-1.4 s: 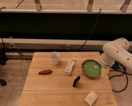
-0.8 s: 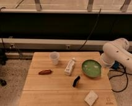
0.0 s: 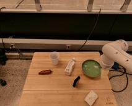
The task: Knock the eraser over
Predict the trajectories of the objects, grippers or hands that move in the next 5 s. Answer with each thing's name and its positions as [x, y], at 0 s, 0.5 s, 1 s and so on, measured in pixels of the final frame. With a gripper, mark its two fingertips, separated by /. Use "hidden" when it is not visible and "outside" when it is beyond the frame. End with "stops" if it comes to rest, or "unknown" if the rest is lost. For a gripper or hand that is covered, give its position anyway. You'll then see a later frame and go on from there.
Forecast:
robot's right gripper: [102, 78]/[98, 63] [101, 79]/[97, 64] [101, 80]/[96, 65] [100, 81]/[95, 66] [99, 82]/[94, 67] [98, 82]/[93, 68] [97, 83]/[92, 68] [95, 84]/[90, 69] [94, 84]/[89, 71] [92, 83]/[88, 74] [87, 80]/[86, 78]

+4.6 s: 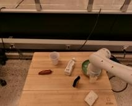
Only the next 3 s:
black whiteboard eraser: [77, 81] [77, 81] [77, 81] [77, 81] [76, 81] [75, 81] [71, 80]
robot's right gripper: [91, 83]/[88, 75] [87, 80]/[86, 78] [85, 81]/[84, 79] [83, 81]/[82, 79] [81, 81]/[80, 79] [80, 82]/[79, 80] [79, 82]/[78, 80]

